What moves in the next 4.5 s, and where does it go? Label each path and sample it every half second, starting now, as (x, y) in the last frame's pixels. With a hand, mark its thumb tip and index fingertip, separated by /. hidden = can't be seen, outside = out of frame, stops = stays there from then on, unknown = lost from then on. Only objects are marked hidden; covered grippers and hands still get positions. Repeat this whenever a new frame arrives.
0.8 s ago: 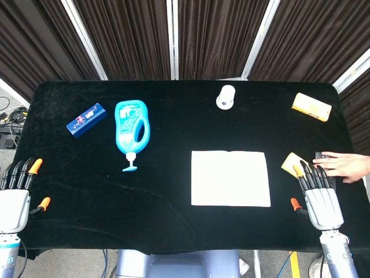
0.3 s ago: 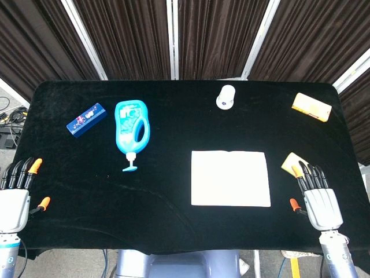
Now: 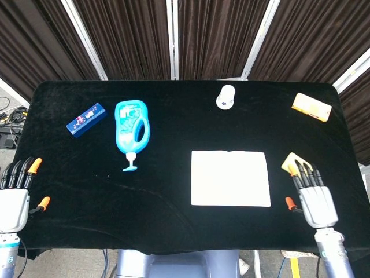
yellow notebook with white pages: (230, 178) (230, 178) (230, 178) (230, 178) (230, 178) (230, 175) (232, 171) (242, 164) (251, 164) (252, 166)
right robot hand: (287, 198)/(290, 165) (242, 205)/(240, 173) (220, 208)/(216, 176) (210, 206)/(208, 175) (208, 207)/(206, 176) (208, 202)/(207, 172) (211, 193)/(212, 165) (225, 183)/(233, 154) (248, 182)/(260, 150) (262, 183)/(273, 153)

